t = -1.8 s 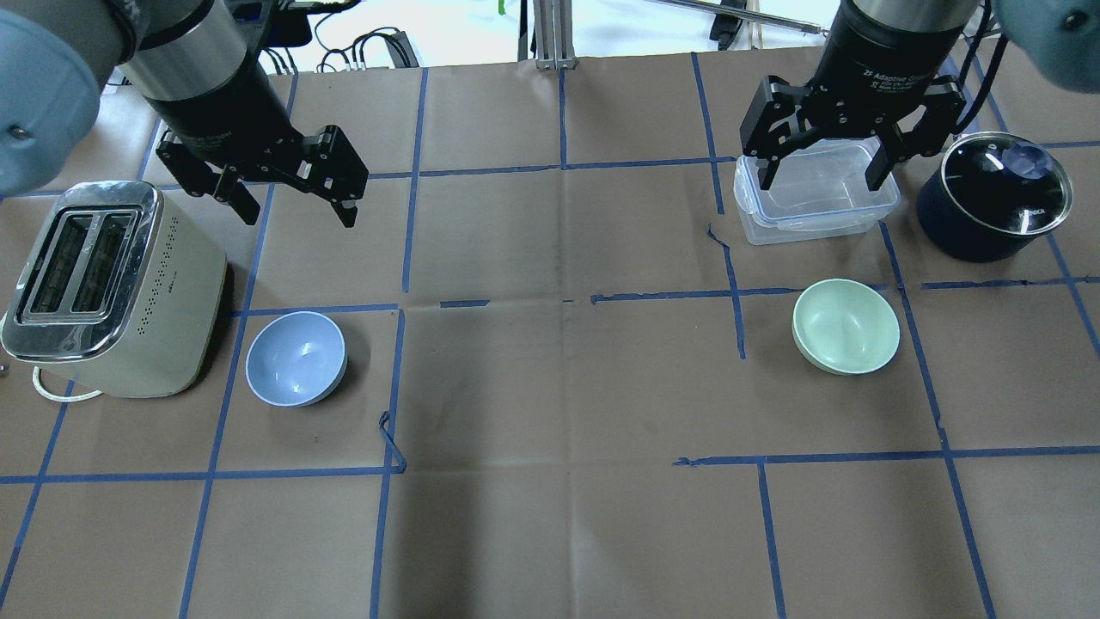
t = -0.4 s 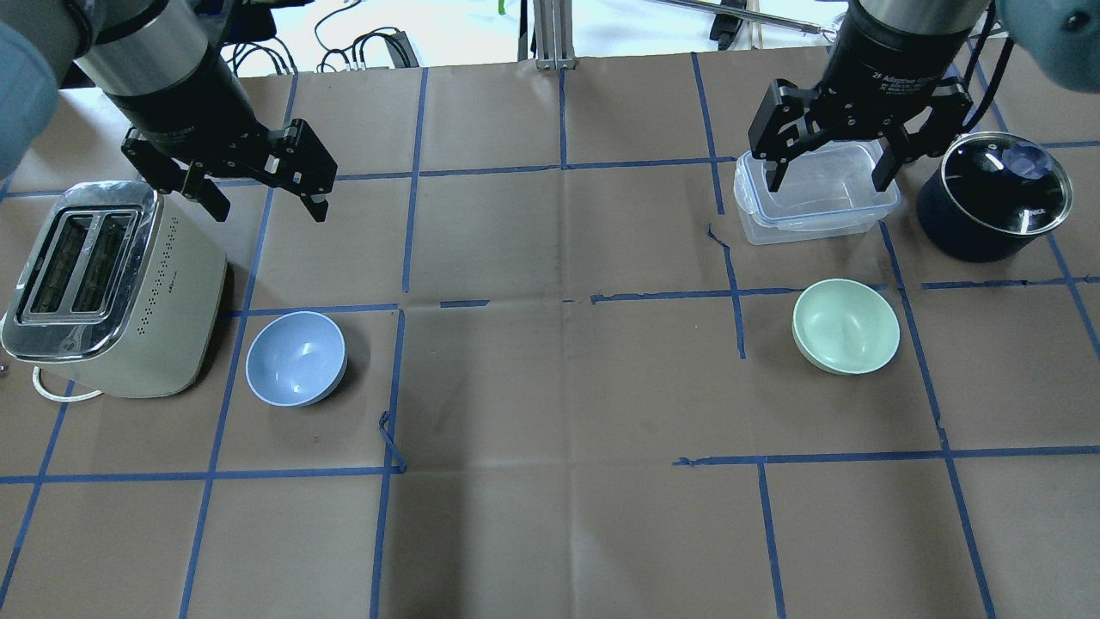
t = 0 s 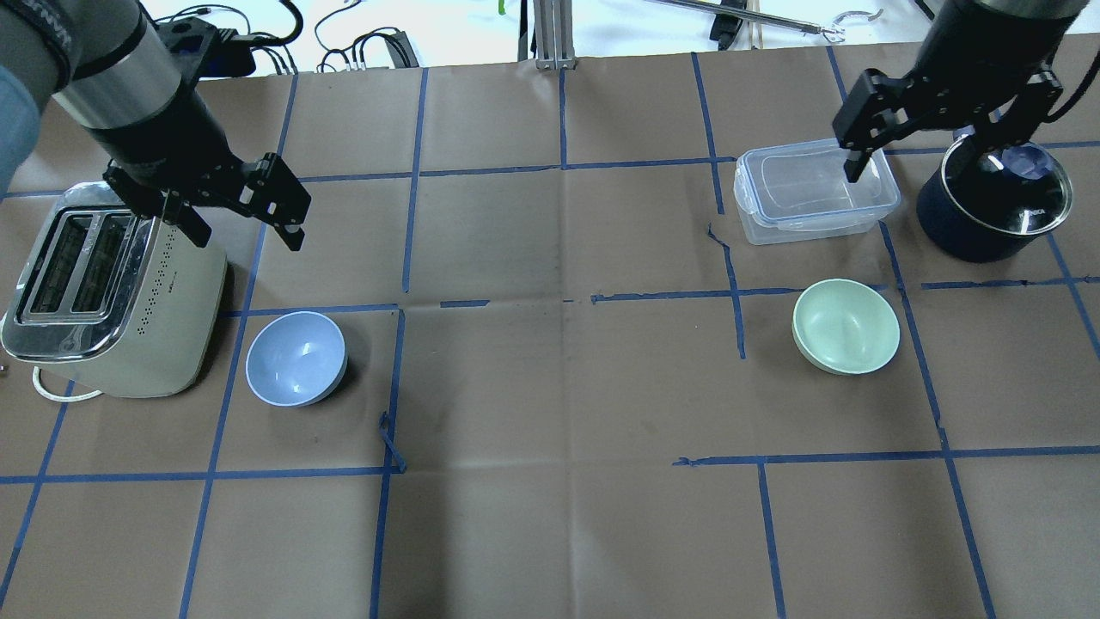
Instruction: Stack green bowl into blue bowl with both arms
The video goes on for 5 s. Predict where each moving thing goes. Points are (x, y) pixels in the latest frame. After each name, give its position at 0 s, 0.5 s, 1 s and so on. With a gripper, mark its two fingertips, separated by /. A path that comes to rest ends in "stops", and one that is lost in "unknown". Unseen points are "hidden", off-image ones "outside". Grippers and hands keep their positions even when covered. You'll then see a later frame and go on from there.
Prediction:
blue bowl: (296, 359) (296, 359) (296, 359) (296, 359) (299, 357) (341, 332) (454, 277) (532, 261) (557, 279) stops
green bowl: (846, 327) (846, 327) (846, 327) (846, 327) (846, 327) (846, 327) (850, 328) (860, 308) (883, 254) (880, 229) (844, 225)
robot's left gripper: (212, 239)/(299, 242) (255, 311)/(326, 314) (292, 353)/(352, 352) (310, 365)/(363, 362) (330, 363)/(348, 362) (377, 329)/(381, 329) (495, 282)/(499, 282) (579, 263)/(582, 264) (591, 293)/(596, 295) (569, 267)/(615, 281) (440, 210)/(516, 222)
robot's right gripper: (850, 177)/(946, 177) (971, 201)/(1062, 199) (959, 263)/(1041, 261) (900, 312)/(973, 313) (875, 326)/(943, 328) (871, 333)/(930, 335) (891, 333)/(906, 334) (907, 310)/(910, 310) (934, 247)/(937, 247) (941, 222)/(944, 222) (903, 222)/(907, 222)

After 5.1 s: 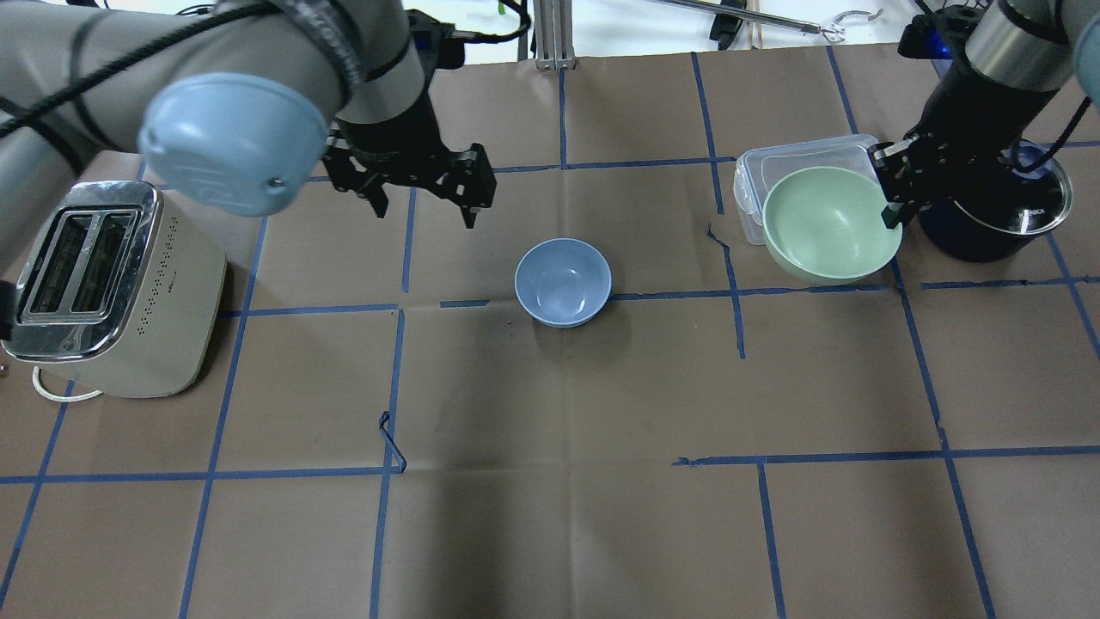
green bowl: (832, 225) (692, 219) (575, 236) (557, 250) (561, 262) (563, 276) stops
robot's left gripper: (386, 210)/(467, 219) (267, 227)/(356, 232) (251, 227)/(340, 233) stops
robot's right gripper: (885, 222)/(889, 222) (751, 221)/(755, 221) (622, 242)/(625, 243) (605, 255)/(607, 255) (609, 262)/(612, 263) (612, 276)/(615, 277) (598, 270)/(630, 275) (585, 212)/(655, 220) (674, 175)/(759, 179) (756, 173)/(852, 175) (753, 196)/(848, 196)

